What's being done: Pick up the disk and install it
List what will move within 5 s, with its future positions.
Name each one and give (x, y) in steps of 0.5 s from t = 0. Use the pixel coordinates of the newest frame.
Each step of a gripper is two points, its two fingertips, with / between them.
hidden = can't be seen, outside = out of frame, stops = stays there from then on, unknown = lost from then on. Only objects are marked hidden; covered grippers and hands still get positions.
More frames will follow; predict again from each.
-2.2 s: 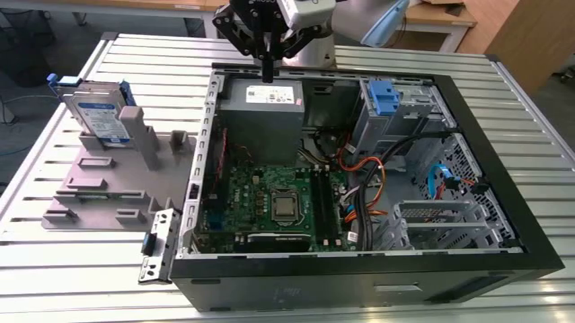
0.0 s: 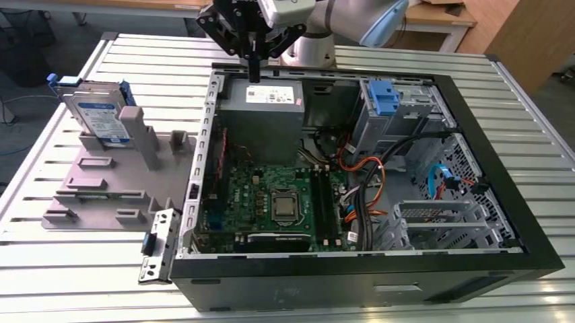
gripper: (252, 80)/(251, 80) (251, 80)/(250, 80) (248, 80)/(248, 80) (243, 80)/(243, 80) (242, 80)/(242, 80) (242, 80)/(242, 80) (241, 80)/(241, 80) (237, 80)/(236, 80) (233, 80)/(232, 80) (231, 80)/(231, 80) (227, 80)/(227, 80)

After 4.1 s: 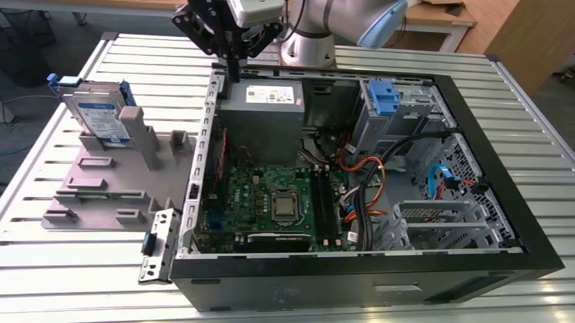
gripper: (232, 80)/(232, 80) (231, 80)/(230, 80) (226, 80)/(225, 80) (218, 80)/(217, 80) (213, 80)/(213, 80) (209, 80)/(209, 80) (205, 80)/(204, 80) (200, 80)/(199, 80) (195, 80)/(195, 80) (190, 80)/(190, 80) (184, 79)/(184, 79)

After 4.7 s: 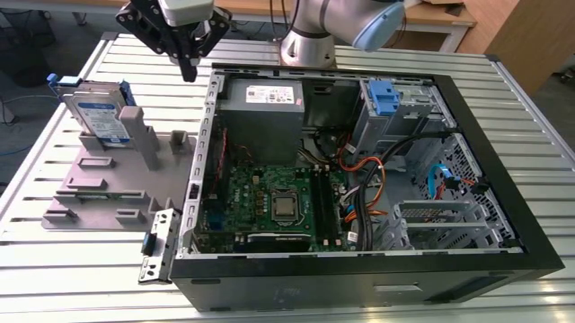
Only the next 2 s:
gripper: (188, 80)/(188, 80) (181, 79)/(181, 79) (176, 79)/(176, 79) (171, 79)/(171, 79) (171, 79)/(170, 79)

